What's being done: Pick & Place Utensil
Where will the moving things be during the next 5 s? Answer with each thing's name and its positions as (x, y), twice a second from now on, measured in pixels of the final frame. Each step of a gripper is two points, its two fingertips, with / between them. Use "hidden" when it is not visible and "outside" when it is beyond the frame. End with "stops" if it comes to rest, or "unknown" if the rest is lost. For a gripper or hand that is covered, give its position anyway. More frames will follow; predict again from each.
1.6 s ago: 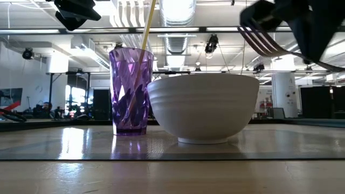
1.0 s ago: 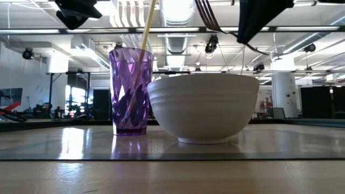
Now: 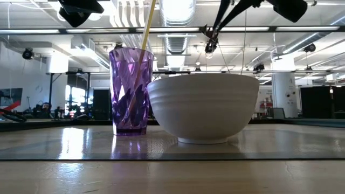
metal fork: (210, 36) (206, 48) (201, 60) (195, 70) (195, 80) (196, 88) (195, 86) (195, 86) (195, 86) hidden hidden
white bowl: (203, 107) (203, 107) (203, 107) (203, 107) (208, 105) (211, 103) (205, 107) stops
robot's left gripper: (102, 8)/outside (102, 8)/outside (102, 8)/outside (102, 8)/outside (102, 8)/outside (102, 8)/outside (102, 8)/outside (102, 8)/outside (102, 8)/outside (102, 8)/outside outside
robot's right gripper: (217, 31)/(217, 30) (201, 34)/(201, 34) (195, 54)/(195, 54) (195, 71)/(194, 71) (195, 81)/(195, 80) (195, 85)/(195, 85) (190, 82)/(189, 82) (190, 82)/(189, 81) (190, 83)/(188, 80) (191, 78)/(184, 71) (191, 48)/(188, 42)

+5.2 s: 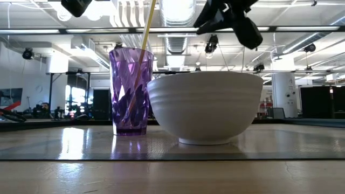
robot's left gripper: outside outside outside outside (53, 14)/(53, 14) (59, 27)/(59, 27) (84, 46)/(84, 46) (84, 47)/(84, 47) (81, 46)/(81, 46) stops
robot's right gripper: (197, 34)/(195, 29) (203, 27)/(202, 25) (228, 12)/(228, 12) outside outside (233, 2)/(234, 3) outside (249, 18)/(249, 19) (250, 30)/(251, 31) (263, 33)/(263, 34) (263, 47)/(264, 48)

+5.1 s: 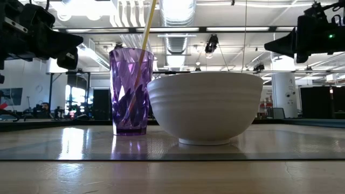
robot's left gripper: (80, 46)/(80, 46) (82, 50)/(82, 50) (84, 55)/(84, 55) (82, 62)/(82, 62) stops
robot's right gripper: (264, 47)/(265, 48) (264, 54)/(264, 55) (264, 54)/(264, 55) (263, 58)/(263, 59) stops

